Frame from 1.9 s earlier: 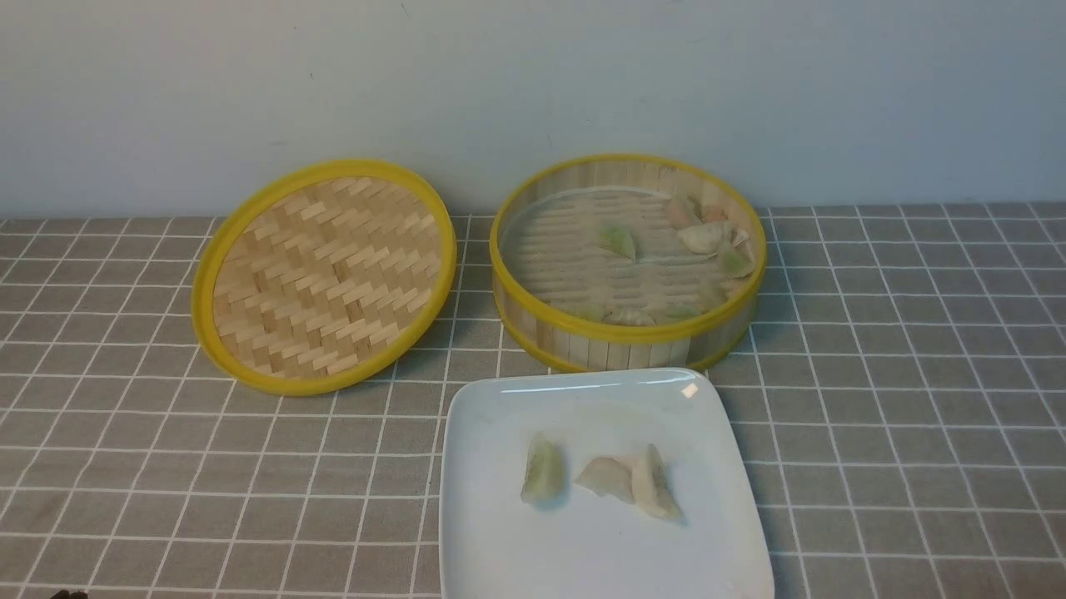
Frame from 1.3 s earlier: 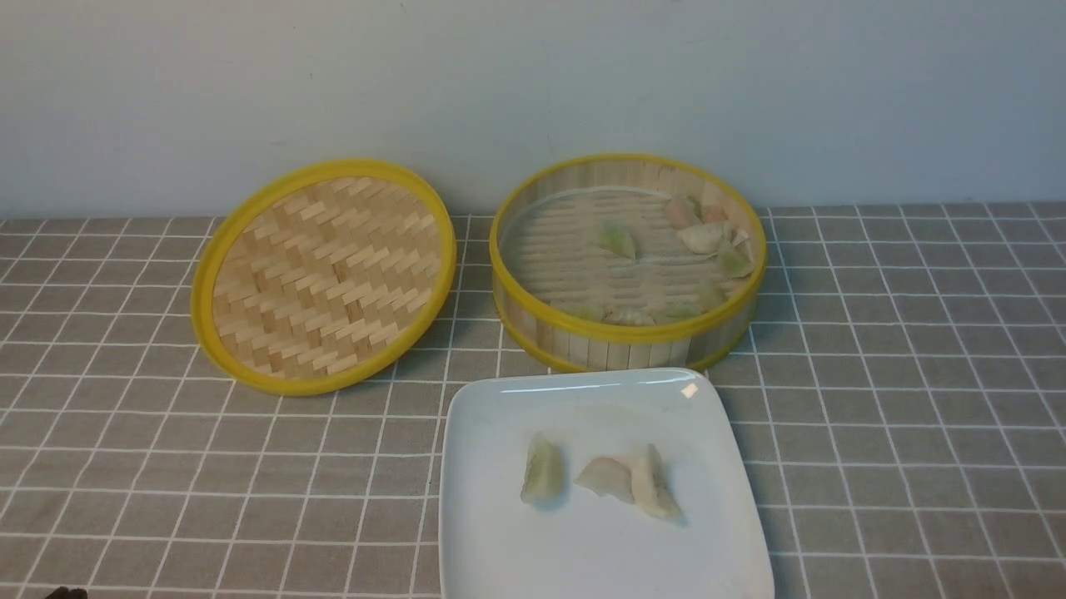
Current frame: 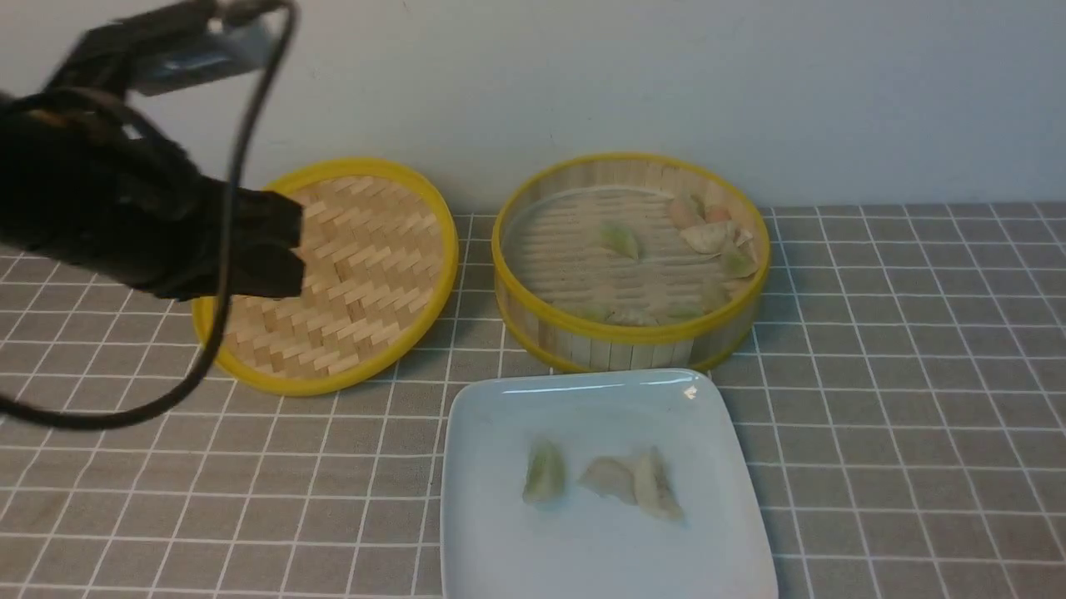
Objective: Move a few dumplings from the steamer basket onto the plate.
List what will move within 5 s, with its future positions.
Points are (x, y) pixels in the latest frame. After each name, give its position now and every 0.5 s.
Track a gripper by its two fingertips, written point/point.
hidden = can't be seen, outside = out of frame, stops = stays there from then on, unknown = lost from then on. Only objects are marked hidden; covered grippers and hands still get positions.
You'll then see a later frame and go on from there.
pale green dumpling: (585, 313) (585, 313) (585, 313) hidden hidden hidden (565, 316) (565, 316) (565, 316) (588, 262) (594, 309)
white dumpling: (630, 318) (630, 318) (630, 318) (628, 317) (621, 313) (613, 305) (606, 299) (603, 296) (601, 295) hidden (601, 295)
robot's left gripper: (292, 275)/(292, 275) (563, 270)/(563, 270) (595, 288)/(600, 291) (575, 294)/(615, 323) (583, 305)/(587, 308) (564, 231)/(564, 231) (572, 239)/(577, 242) (543, 302)/(600, 325) (554, 317)/(602, 336) (567, 276)/(596, 287) (596, 273)/(632, 282)
robot's right gripper: outside outside (967, 372)/(967, 372) (959, 357)/(959, 357) (959, 358)/(959, 358) (959, 366)/(959, 366) (947, 362)/(947, 362) (938, 359)/(938, 359) stops

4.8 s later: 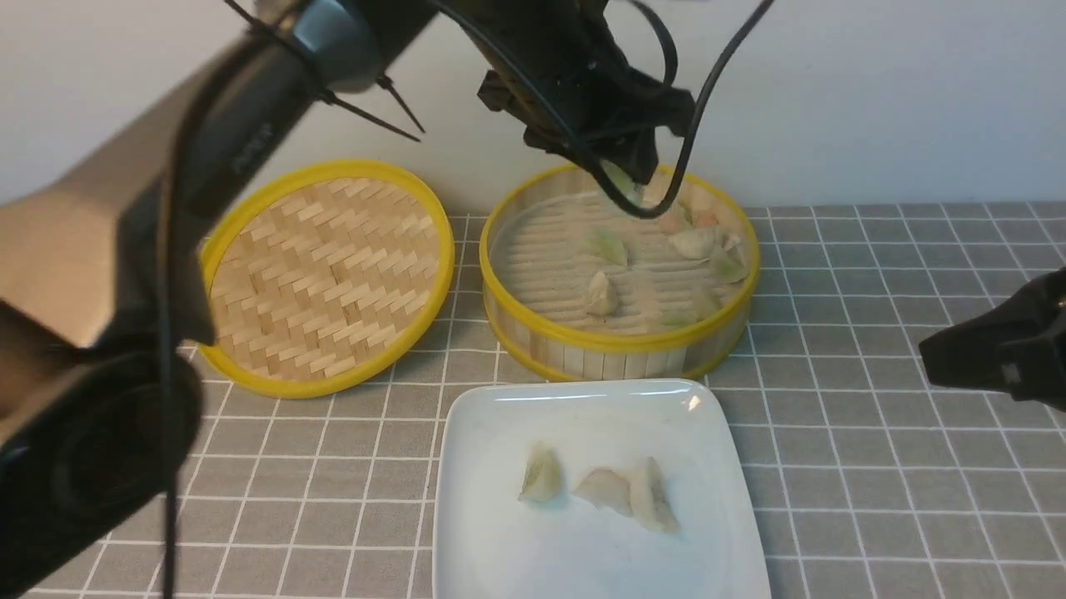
pale green dumpling: (620, 180) (555, 504) (540, 524) (530, 529) stops
green dumpling: (608, 248) (608, 248) (608, 248) (608, 248) (608, 248) (610, 248) (631, 157) (628, 236) (614, 424) (651, 438) (647, 438)
robot's left gripper: (614, 169)/(650, 175) (556, 486)/(589, 502) (548, 490)/(598, 518) (486, 341)/(487, 342) (371, 336)/(371, 336) (228, 348)/(228, 348) (221, 347)/(221, 347) (217, 344)/(217, 344) (245, 349)/(245, 349) (252, 351)/(252, 351) (239, 341)/(239, 341)
robot's right gripper: (937, 358)/(937, 358) (931, 330)/(931, 330) (904, 244)/(904, 244) (754, 170)/(754, 170) (613, 190)/(628, 186) (603, 259)/(630, 250) (648, 124)/(655, 122) (676, 357)/(684, 353) (633, 439)/(651, 428) (627, 204)/(670, 188) (582, 303)/(619, 295)

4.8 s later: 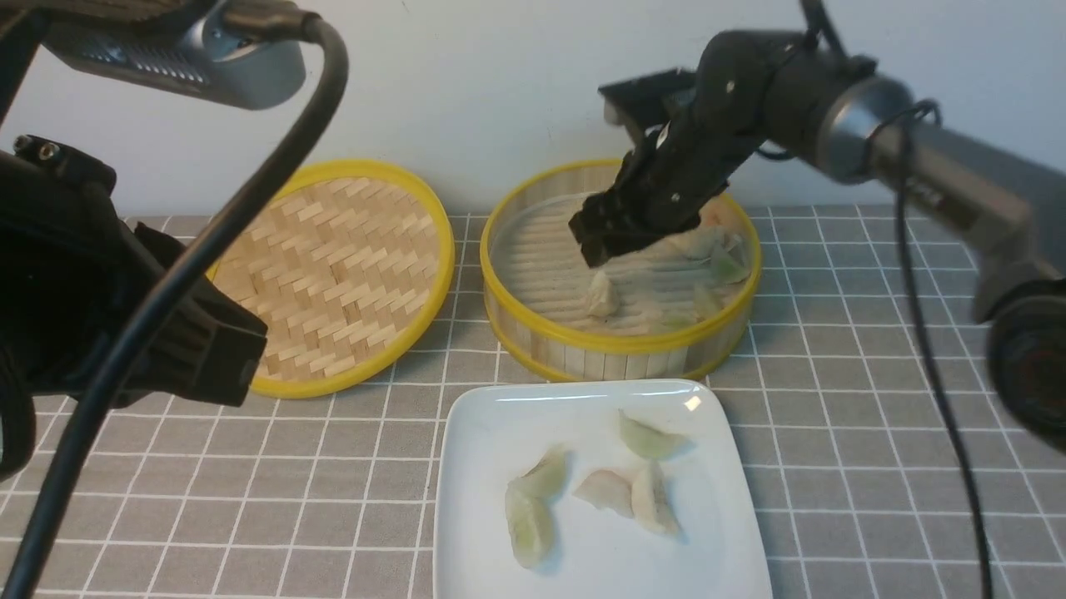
white dumpling: (601, 295) (606, 298) (648, 265) (611, 506) (606, 522) (601, 521) stops
robot's left gripper: (246, 346)/(246, 346) (221, 329)/(221, 329) (205, 317)/(205, 317) (207, 315)/(207, 315) (207, 316)/(207, 316) (213, 314)/(213, 314) (263, 296)/(263, 296) (266, 387)/(266, 387) (92, 415)/(92, 415) (95, 365)/(95, 365) (66, 588)/(66, 588)
robot's right gripper: (592, 254)/(631, 242) (596, 282)/(617, 278) (635, 225)/(661, 219) (590, 493)/(616, 483) (571, 465)/(626, 442) (771, 221)/(772, 221) outside outside outside stops

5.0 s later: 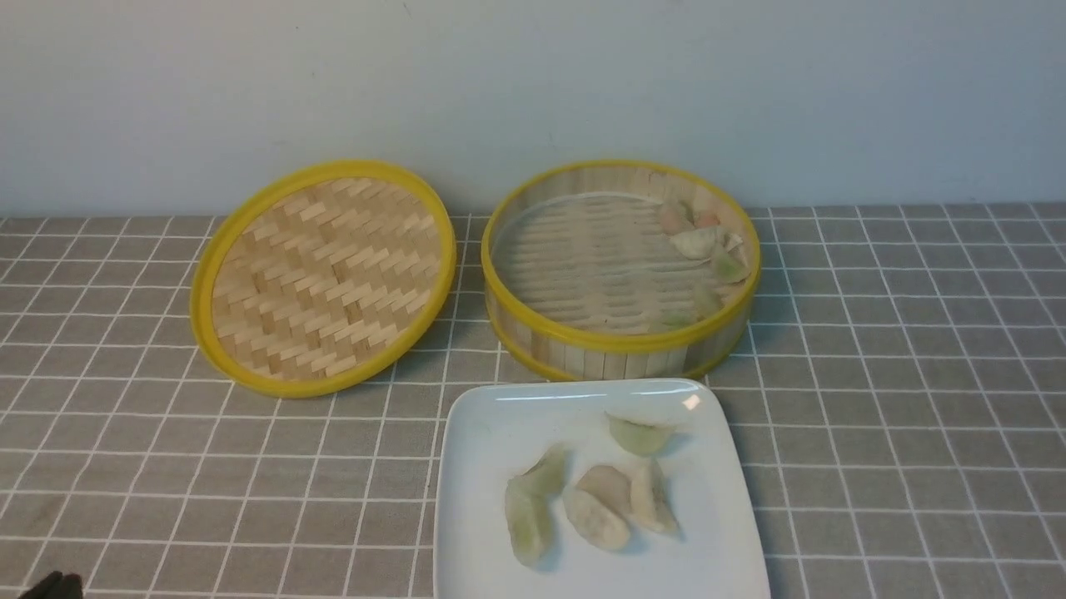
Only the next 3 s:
robot's left gripper: (66, 588)/(66, 588) outside stops

